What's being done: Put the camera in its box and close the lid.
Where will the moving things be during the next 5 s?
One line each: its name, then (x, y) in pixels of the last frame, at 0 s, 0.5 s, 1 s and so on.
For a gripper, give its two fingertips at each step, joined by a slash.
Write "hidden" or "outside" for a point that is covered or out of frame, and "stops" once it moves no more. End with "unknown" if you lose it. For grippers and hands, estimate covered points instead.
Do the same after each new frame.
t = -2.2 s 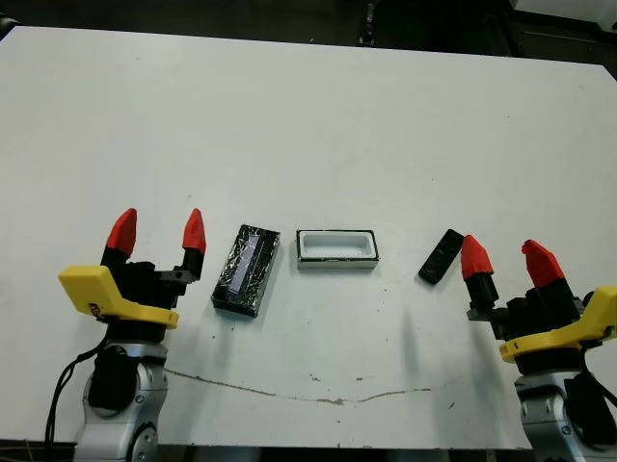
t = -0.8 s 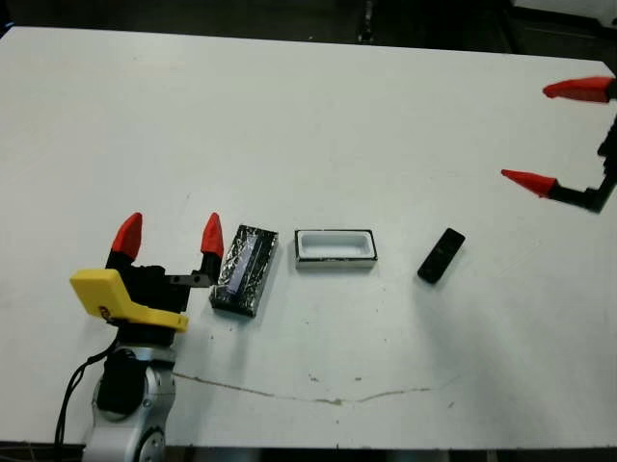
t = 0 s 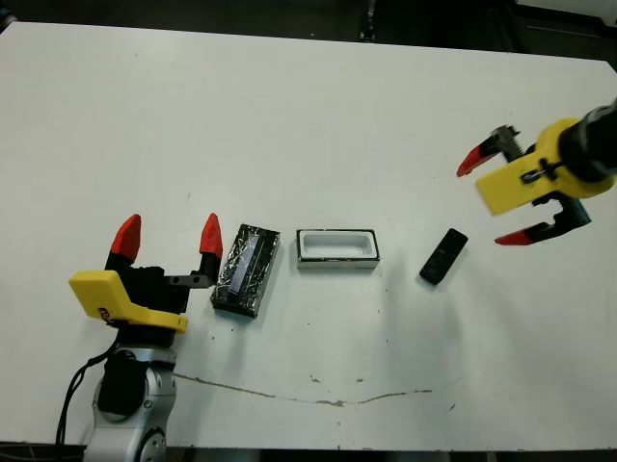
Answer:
small black camera: (443, 256) (443, 256) (443, 256) (443, 256) (439, 254) (435, 251) (436, 214) (437, 178) (416, 169) (390, 168) (364, 167)
left gripper: (138, 215)/(213, 214) (140, 220)/(215, 218) (142, 225)/(216, 223) (142, 230)/(216, 229) (144, 231)/(219, 230) (147, 233)/(223, 230) stops
right gripper: (495, 241)/(457, 175) (481, 259)/(442, 199) (468, 277)/(426, 222) (459, 286)/(416, 231) (441, 282)/(408, 239) (422, 277)/(400, 247) (417, 235)/(403, 207) (412, 193)/(406, 167) (393, 177)/(390, 152) (370, 168)/(369, 144) (348, 159)/(348, 136)

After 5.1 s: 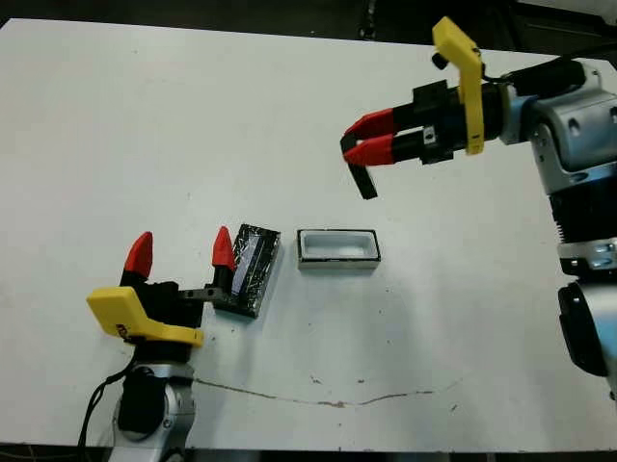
small black camera: (359, 167) (356, 191) (352, 216) (352, 223) (352, 227) (352, 231) (351, 235) (349, 238) (346, 242) (341, 245) (337, 245)
right gripper: (343, 157)/(344, 135) (338, 185)/(338, 163) (333, 214)/(331, 192) (332, 223)/(329, 201) (331, 228)/(328, 205) (330, 233)/(327, 210) (327, 238)/(324, 215) (321, 243)/(318, 220) (322, 249)/(320, 227) (333, 258)/(330, 229) (358, 245)/(358, 200)

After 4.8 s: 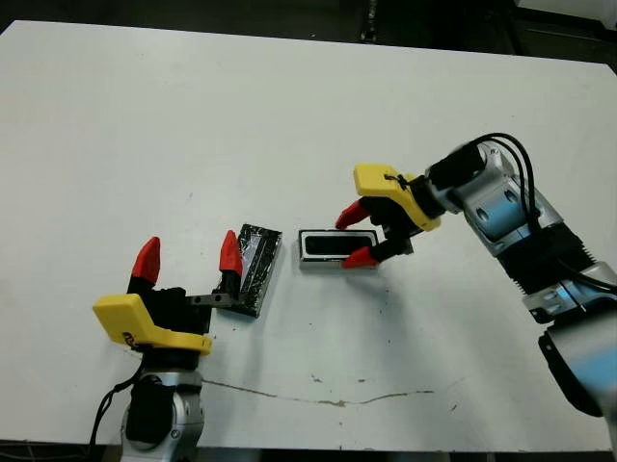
left gripper: (157, 237)/(230, 230) (154, 238)/(229, 231) (153, 234)/(229, 231) (158, 209)/(234, 230) (190, 210)/(256, 229) (192, 222)/(256, 232) (197, 227)/(259, 242) (208, 231)/(270, 248) (220, 235)/(281, 254) (225, 244)/(284, 266) (225, 252)/(282, 274)
right gripper: (342, 265)/(336, 227) (381, 215)/(391, 159) (417, 188)/(439, 126) (439, 246)/(466, 229) (442, 264)/(448, 261) (429, 260)/(434, 257) (416, 262)/(421, 259) (412, 265)/(416, 262) (407, 269)/(412, 266) stops

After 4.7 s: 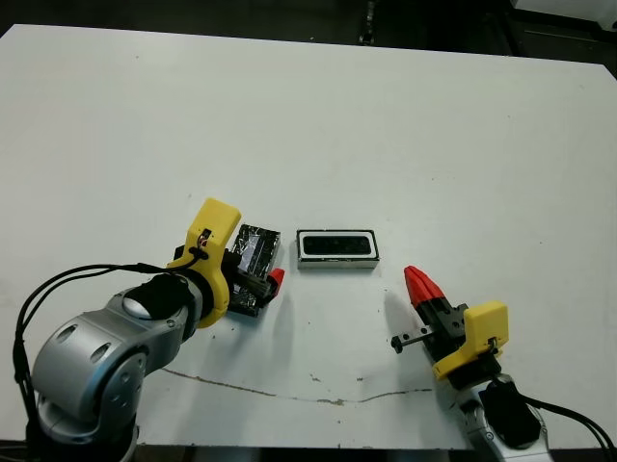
glossy black box lid: (247, 270) (247, 270) (246, 272) (248, 269) (263, 248) (278, 227) (289, 237) (298, 244) (306, 242) (318, 241) (335, 244)
left gripper: (226, 248)/(282, 270) (225, 254)/(281, 276) (226, 255)/(275, 277) (231, 251)/(271, 275) (251, 228)/(280, 260) (270, 205)/(288, 246) (284, 214)/(296, 257) (293, 221)/(305, 263) (300, 219)/(312, 261) (317, 217)/(324, 259) (333, 220)/(341, 260)
right gripper: (405, 269)/(411, 267) (404, 269)/(410, 267) (403, 270)/(408, 267) (403, 270)/(407, 268) (406, 270)/(411, 267) (409, 270)/(414, 267) (414, 265)/(420, 262) (415, 265)/(421, 262) (419, 269)/(424, 266) (428, 267)/(433, 264) (448, 264)/(454, 261)

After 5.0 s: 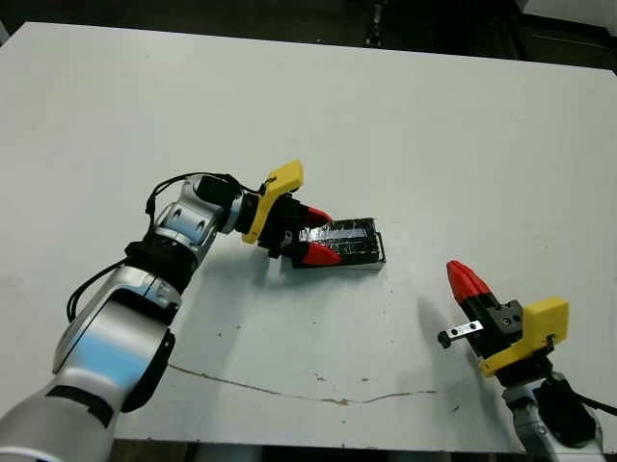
glossy black box lid: (335, 244) (342, 244) (348, 245) (351, 245) (352, 245) (352, 245) (353, 245) (354, 249) (354, 253) (351, 253) (344, 250)
left gripper: (333, 220)/(341, 260) (339, 222)/(348, 261) (347, 223)/(356, 262) (351, 223)/(359, 263) (351, 222)/(360, 263) (353, 223)/(361, 264) (354, 223)/(364, 267) (359, 226)/(367, 275) (365, 230)/(371, 285) (333, 225)/(342, 280) (276, 212)/(291, 264)
right gripper: (448, 264)/(454, 261) (458, 261)/(464, 258) (468, 259)/(473, 257) (472, 258)/(478, 255) (483, 254)/(490, 251) (491, 249)/(499, 246) (494, 246)/(502, 243) (494, 247)/(501, 244) (492, 249)/(500, 246) stops

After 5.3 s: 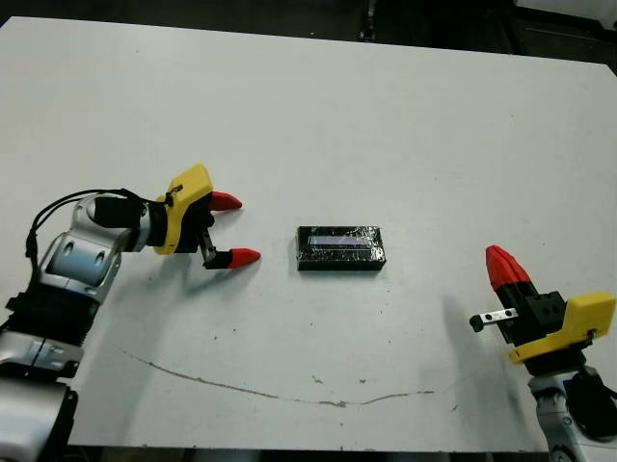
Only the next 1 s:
left gripper: (242, 205)/(260, 255) (198, 167)/(244, 192) (198, 194)/(225, 199)
right gripper: (487, 248)/(495, 245) (460, 236)/(467, 233) (460, 228)/(467, 225)

